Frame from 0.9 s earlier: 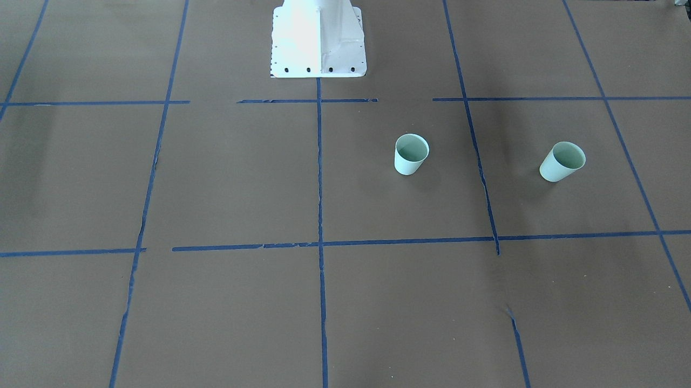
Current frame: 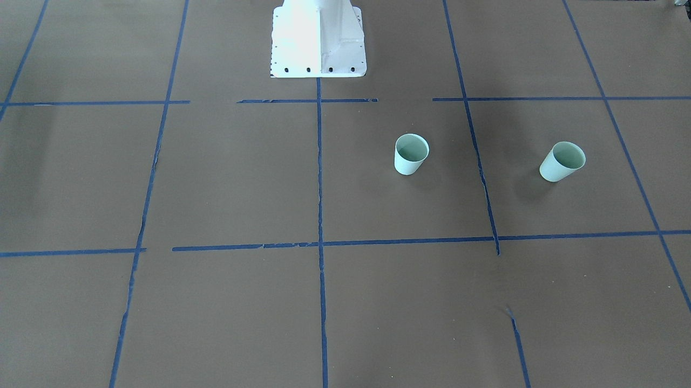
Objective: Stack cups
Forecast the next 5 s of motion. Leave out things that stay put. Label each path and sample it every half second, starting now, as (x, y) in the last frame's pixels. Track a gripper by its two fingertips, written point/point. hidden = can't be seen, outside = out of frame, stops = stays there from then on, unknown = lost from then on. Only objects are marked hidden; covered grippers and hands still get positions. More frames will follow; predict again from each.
mint green cup: (561, 162) (561, 162) (561, 162) (561, 162) (561, 162) (561, 161) (561, 161) (536, 146) (505, 128) (475, 110) (449, 116)
robot's left gripper: outside outside/(681, 138) (640, 141)/(607, 142) (613, 154)/(580, 155) (598, 159)/(565, 159) (588, 160)/(564, 160) (573, 160)/(571, 160) (579, 140)/(578, 140) (572, 117)/(570, 117) (493, 106)/(492, 107) (445, 114)/(444, 114)

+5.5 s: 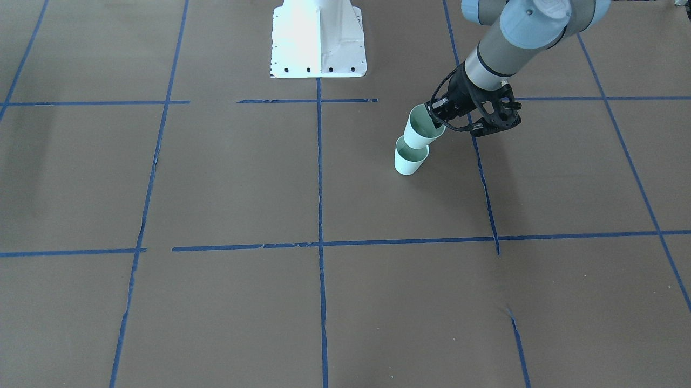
mint green cup: (423, 126) (422, 131) (421, 135) (418, 139) (415, 143) (412, 147) stops
robot's left gripper: (437, 124)/(436, 124) (434, 132)/(433, 132) (434, 133)/(433, 133) (435, 138)/(433, 138) (441, 137)/(425, 140) (469, 130)/(432, 133) (559, 159)/(517, 154) outside/(663, 169) outside outside outside

